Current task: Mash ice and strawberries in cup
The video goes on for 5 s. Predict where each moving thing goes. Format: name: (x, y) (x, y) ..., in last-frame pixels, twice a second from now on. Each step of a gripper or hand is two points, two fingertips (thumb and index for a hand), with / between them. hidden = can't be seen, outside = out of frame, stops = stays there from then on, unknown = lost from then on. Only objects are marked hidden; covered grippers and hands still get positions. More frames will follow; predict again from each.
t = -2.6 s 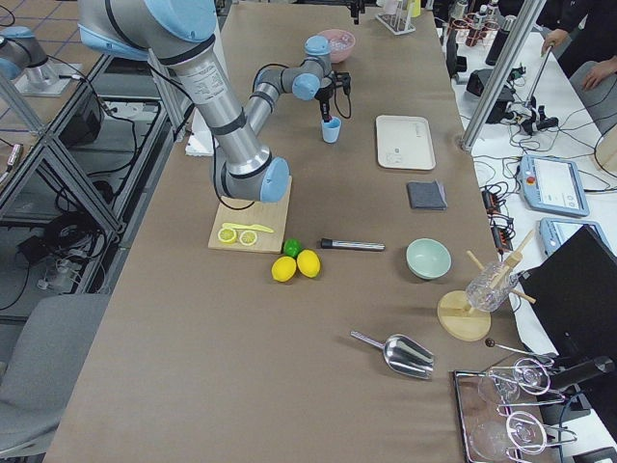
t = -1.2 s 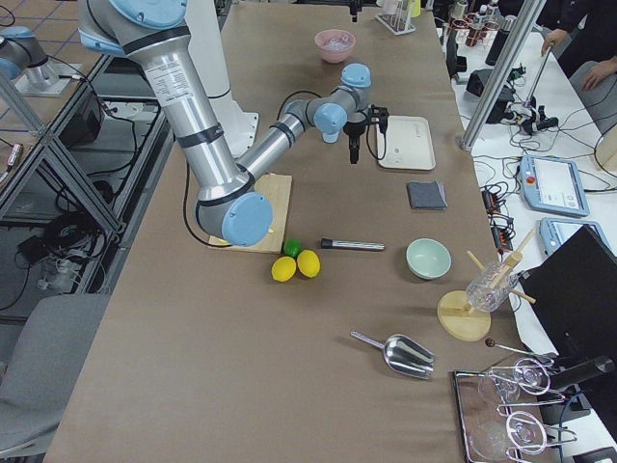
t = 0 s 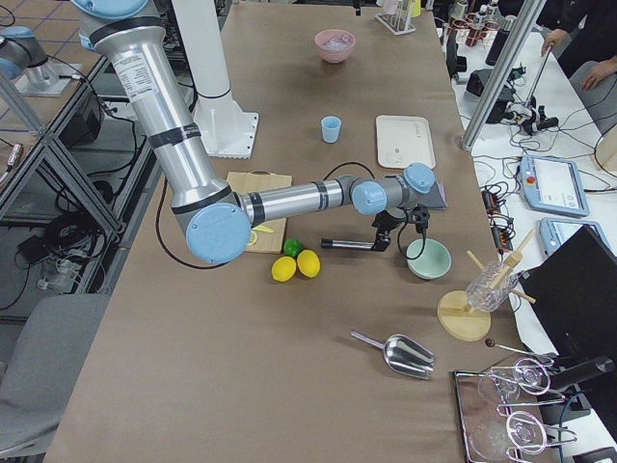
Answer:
steel muddler with black tip: (353, 245) (353, 245) (355, 216) (358, 183) (360, 151) (349, 125) (337, 101) (339, 94) (343, 93) stops
robot's left gripper: (360, 9)/(357, 19) (361, 8)/(357, 18) (361, 8)/(357, 17) (361, 8)/(357, 18) (358, 6)/(355, 16) outside/(354, 7) stops
robot's right gripper: (374, 227)/(374, 249) (367, 233)/(368, 253) (365, 239)/(366, 248) (381, 210)/(382, 217) (374, 146)/(376, 153) (357, 106)/(360, 112) (343, 87)/(346, 93) (345, 79)/(349, 84) (351, 89)/(355, 94) (348, 98)/(351, 103) (348, 85)/(352, 90)

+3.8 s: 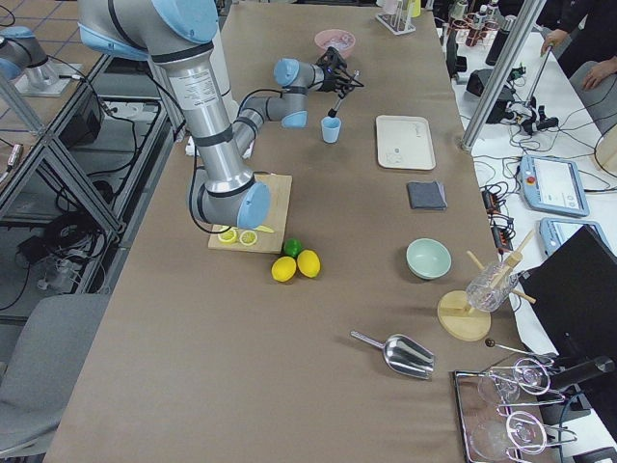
steel muddler with black tip: (343, 94) (343, 92) (343, 91) (342, 92) (342, 98) (342, 105) (344, 112) (353, 121) (363, 129) (365, 156) (360, 197)
robot's right gripper: (350, 84)/(354, 89) (349, 96)/(353, 101) (348, 93)/(351, 98) (348, 77)/(352, 82) (347, 85)/(351, 90) (347, 96)/(351, 101) (348, 98)/(352, 102) (354, 77)/(358, 82) (371, 103)/(374, 109) (382, 156)/(384, 162) (378, 211)/(379, 218)

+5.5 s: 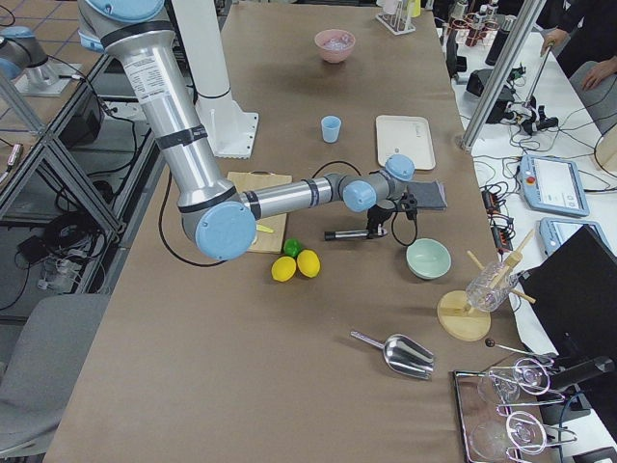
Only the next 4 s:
reacher stick with green handle: (538, 78) (538, 78) (538, 78) (538, 78) (538, 78) (540, 77) (542, 76) (549, 70) (558, 64)
hand on the left: (552, 44)/(542, 53) (552, 44)/(542, 53) (553, 44)/(542, 53) (553, 44)/(542, 54) (554, 44)/(542, 54) (556, 43)/(545, 52) (559, 42)/(548, 51) (571, 32)/(560, 40) (586, 18)/(576, 27)
robot's right gripper: (369, 232)/(370, 238) (368, 234)/(369, 241) (378, 224)/(380, 246) (399, 211)/(401, 237) (394, 235)/(400, 264) (386, 257)/(391, 289) (384, 264)/(389, 296) (380, 272)/(387, 305) (376, 277)/(382, 310)

